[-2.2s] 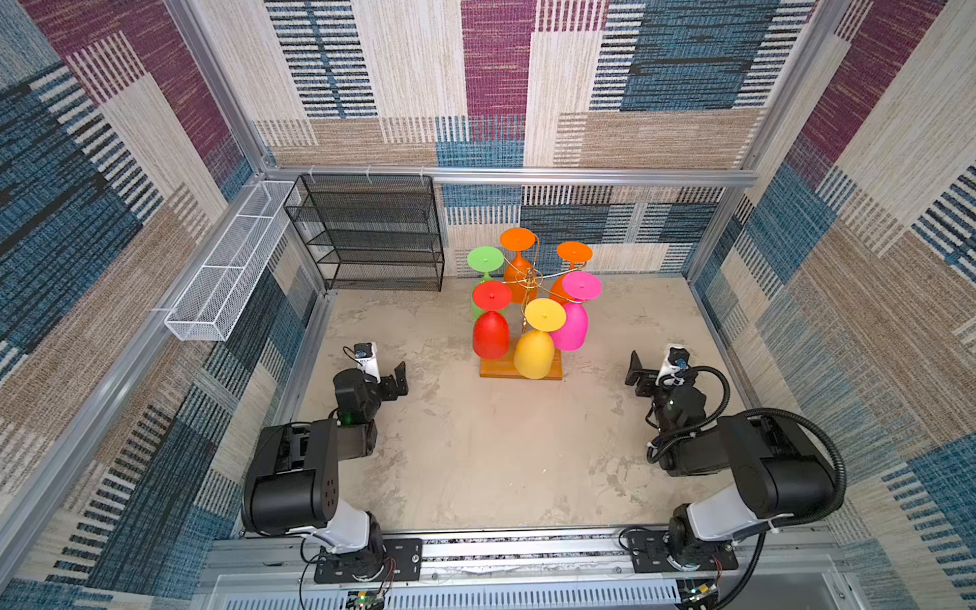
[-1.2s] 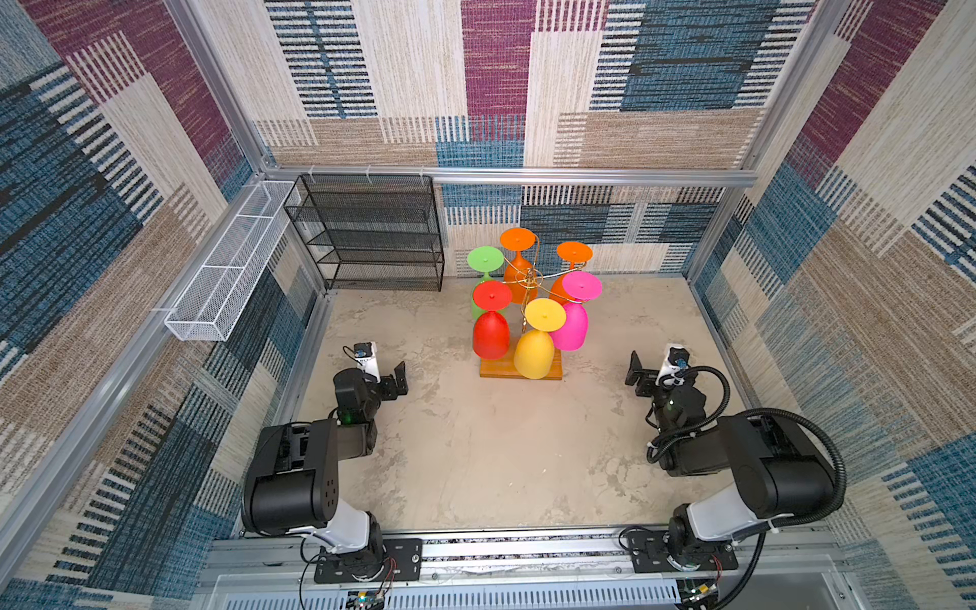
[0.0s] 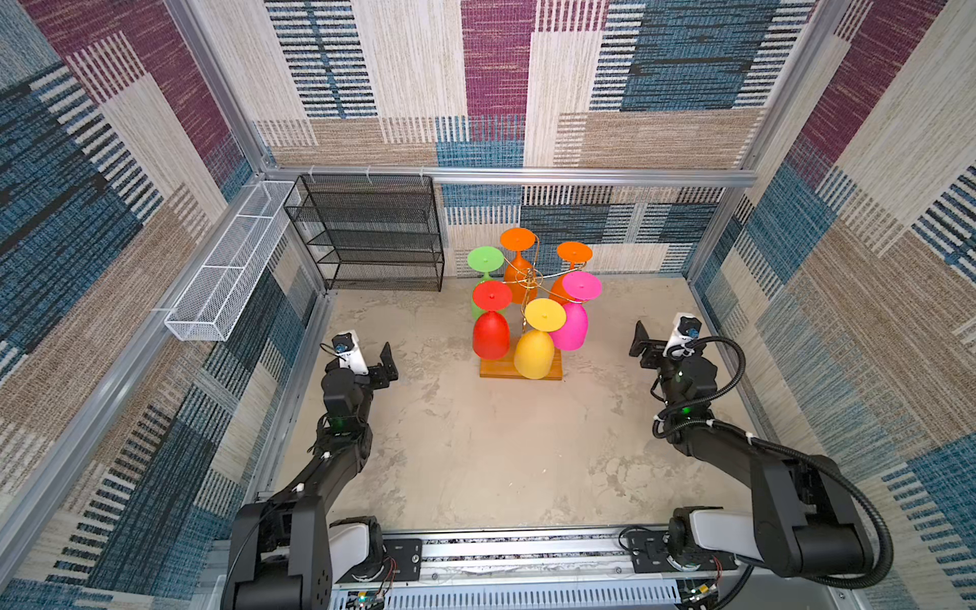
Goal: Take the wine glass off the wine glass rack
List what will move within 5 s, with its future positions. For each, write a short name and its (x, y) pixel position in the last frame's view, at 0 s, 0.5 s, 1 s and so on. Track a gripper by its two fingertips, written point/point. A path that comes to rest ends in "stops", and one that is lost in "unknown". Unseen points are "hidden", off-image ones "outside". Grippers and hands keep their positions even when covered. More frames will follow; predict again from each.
robot's left gripper: (350, 350)/(387, 344) (359, 306)/(392, 293) (373, 318)/(403, 305) (377, 325)/(407, 312) (378, 328)/(408, 316) stops
robot's right gripper: (639, 323)/(679, 327) (648, 267)/(682, 274) (606, 234)/(617, 245) (590, 246)/(597, 259) (580, 245)/(585, 254) (582, 247)/(584, 250) (586, 246)/(586, 247) (592, 244)/(592, 245) (595, 242)/(595, 243) (594, 251)/(594, 252) (575, 248)/(575, 249)

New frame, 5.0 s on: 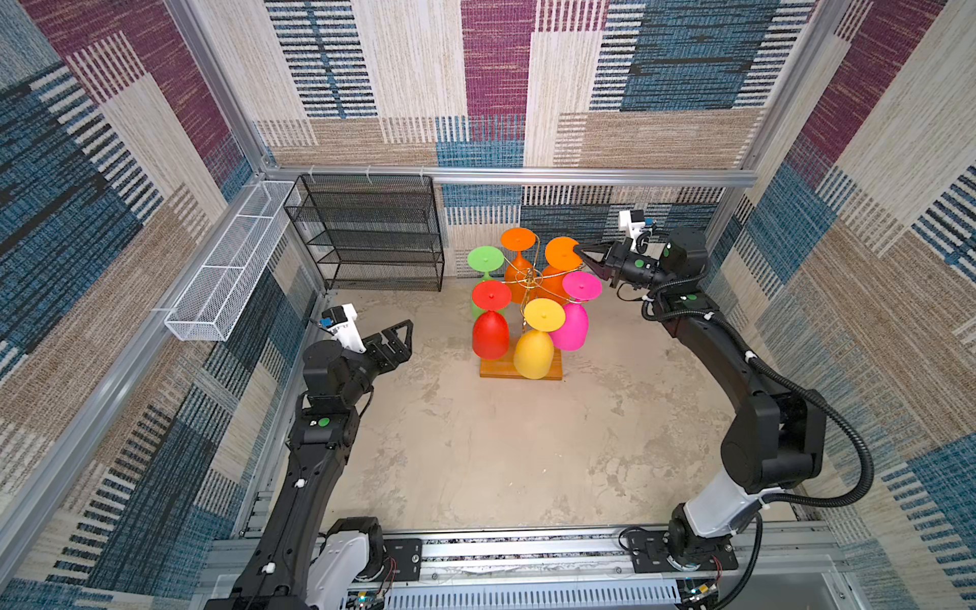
orange plastic wine glass: (558, 274) (554, 261) (574, 252) (613, 238) (622, 217) (559, 233) (535, 243) (522, 247) (523, 250) (532, 250) (549, 303)
robot's left gripper: (381, 335)/(410, 323) (381, 337)/(410, 325) (381, 336)/(410, 325) (392, 309)/(417, 302) (455, 241)/(459, 251) (496, 240)/(491, 251) (509, 246)/(502, 257) (506, 255)/(503, 260) (503, 262)/(503, 263) (506, 263)/(506, 265) (539, 321)/(539, 323)
robot's right gripper: (575, 248)/(575, 249) (568, 232)/(568, 232) (590, 227)/(590, 228) (646, 219)/(646, 219) (647, 210)/(647, 210) (603, 228)/(602, 227) (586, 234)/(585, 234) (582, 226)/(581, 226) (594, 225)/(585, 230) (637, 218)/(625, 223) (665, 228)/(684, 238)

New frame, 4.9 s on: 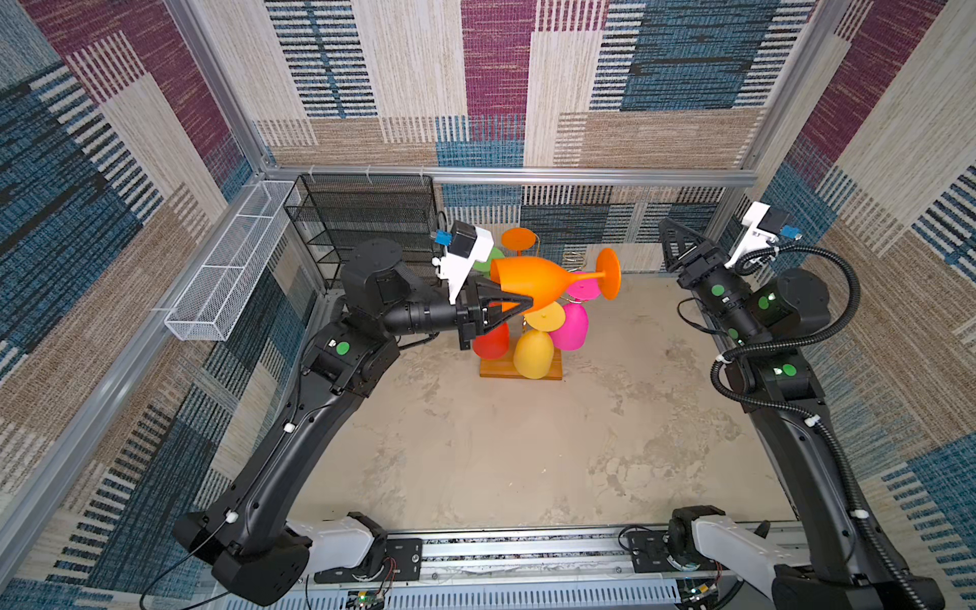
orange plastic wine glass: (547, 282) (555, 386) (529, 415) stops
robot's left gripper: (531, 301)/(532, 302) (540, 397)/(541, 399) (534, 427)/(535, 429) (530, 435)/(531, 437) (529, 417)/(535, 435) (515, 382)/(524, 407) (477, 328)/(505, 363) (467, 316)/(497, 346) stops
robot's right gripper: (663, 221)/(678, 230) (658, 238)/(681, 250) (651, 244)/(674, 256) (651, 245)/(674, 257) (647, 248)/(670, 259) (622, 259)/(638, 269) (602, 276)/(612, 286) (587, 275)/(594, 282) (588, 276)/(589, 278) (590, 270)/(590, 271) (595, 270)/(595, 270)

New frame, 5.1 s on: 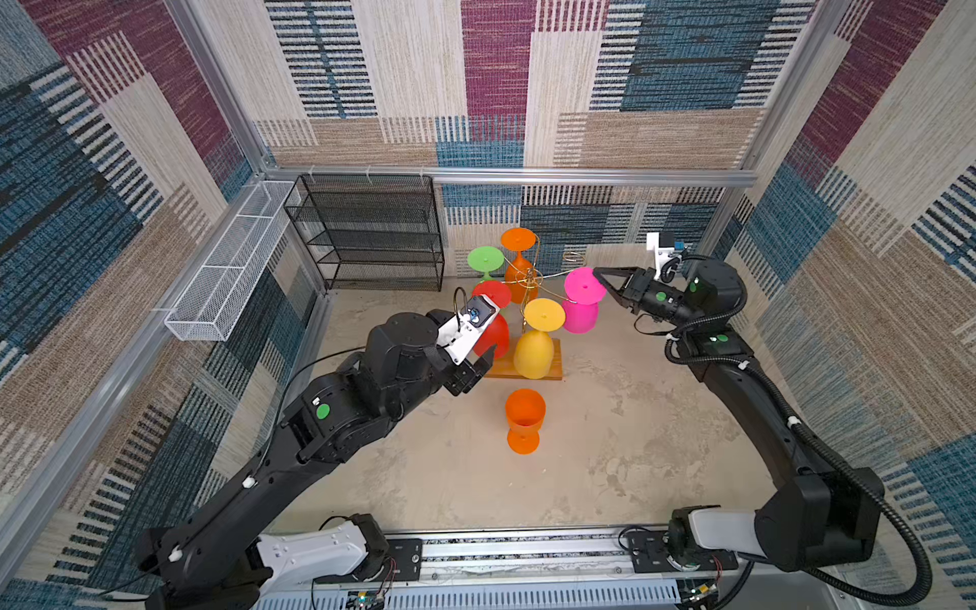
pink plastic wine glass: (583, 300) (573, 305) (568, 292) (573, 283) (593, 282) (613, 283) (630, 274) (620, 264) (585, 266) (563, 265) (540, 265)
robot's left gripper: (463, 316)/(493, 345) (462, 316)/(492, 344) (460, 318)/(490, 345) (459, 321)/(489, 348) (460, 321)/(489, 348) (462, 322)/(491, 349) (470, 316)/(499, 341) (486, 290)/(506, 309) (493, 268)/(498, 281) (500, 262)/(496, 270) (503, 266)/(497, 274)
robot's right gripper: (595, 271)/(595, 271) (583, 277)/(583, 277) (575, 262)/(575, 263) (580, 252)/(580, 252) (604, 254)/(604, 255) (631, 254)/(631, 254) (651, 250)/(652, 250) (660, 243)/(659, 243) (632, 253)/(631, 252) (621, 253)/(620, 252) (584, 237)/(583, 237)

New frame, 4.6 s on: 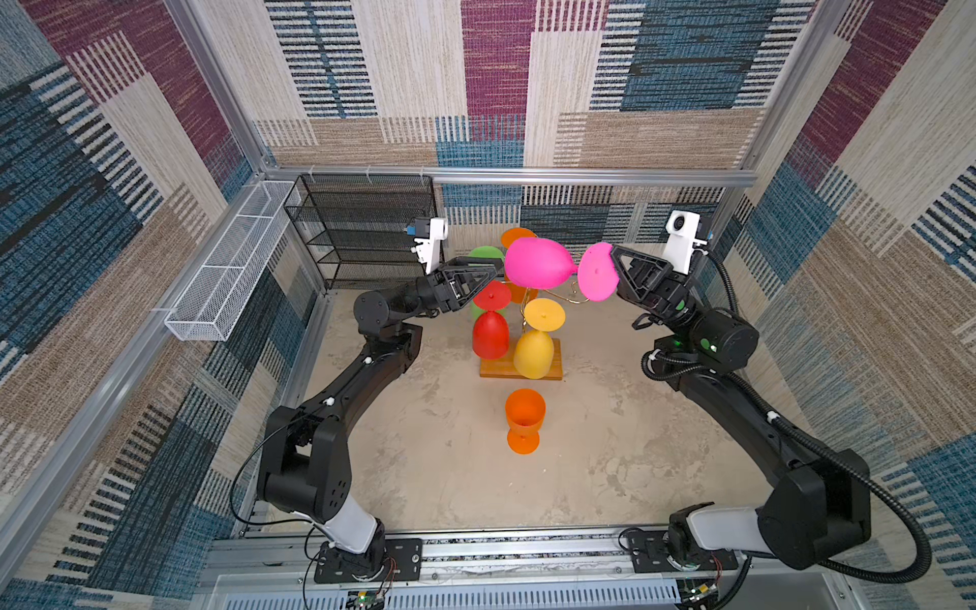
pink plastic wine glass: (555, 265) (535, 265) (518, 267) (512, 273) (503, 282) (486, 306) (533, 361) (580, 396) (586, 406) (583, 411) (580, 412)
robot's left gripper: (501, 262)/(495, 271) (503, 269)/(497, 277) (500, 273)/(498, 277) (496, 280)/(496, 281) (491, 294)/(490, 296) (470, 326)/(471, 328) (516, 387)/(517, 388) (567, 414)/(568, 416) (584, 429)/(584, 431) stops
robot's right gripper: (612, 250)/(611, 250) (583, 235)/(581, 235) (575, 233)/(574, 233) (582, 228)/(570, 235) (643, 239)/(617, 239) (690, 230)/(699, 233) (690, 247)/(710, 259) (684, 255)/(708, 269) (686, 264)/(712, 279) stops

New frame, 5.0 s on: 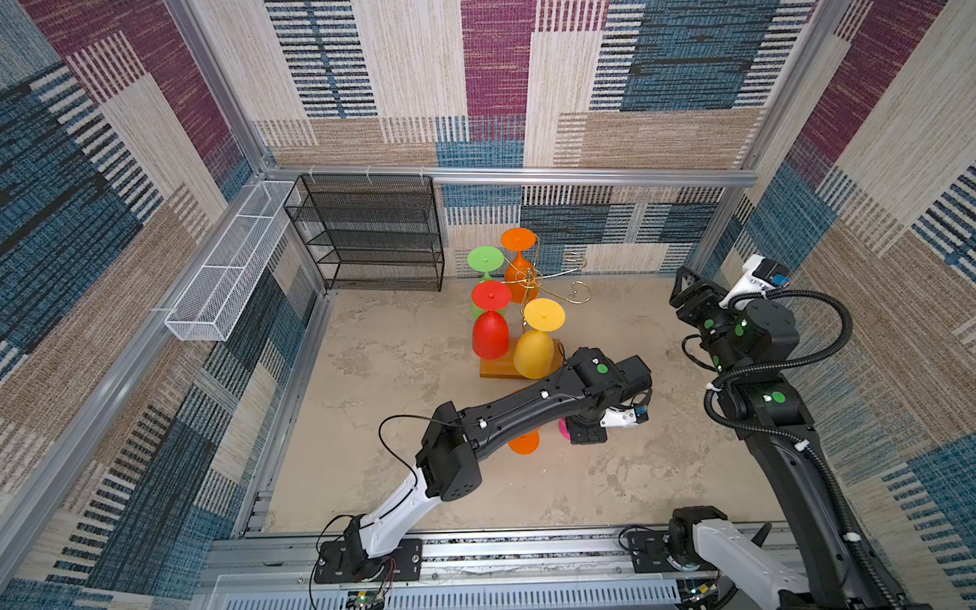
robot's left gripper: (579, 430)/(579, 432) (581, 415)/(583, 429) (596, 385)/(601, 406) (557, 337)/(570, 361) (449, 298)/(477, 315) stops
robot's right gripper: (682, 268)/(707, 283) (677, 270)/(702, 284) (672, 269)/(696, 282) (625, 274)/(637, 282) (573, 287)/(582, 292) (568, 290)/(576, 295) (552, 301)/(561, 305) (549, 305)/(557, 308) (550, 306)/(553, 308) stops

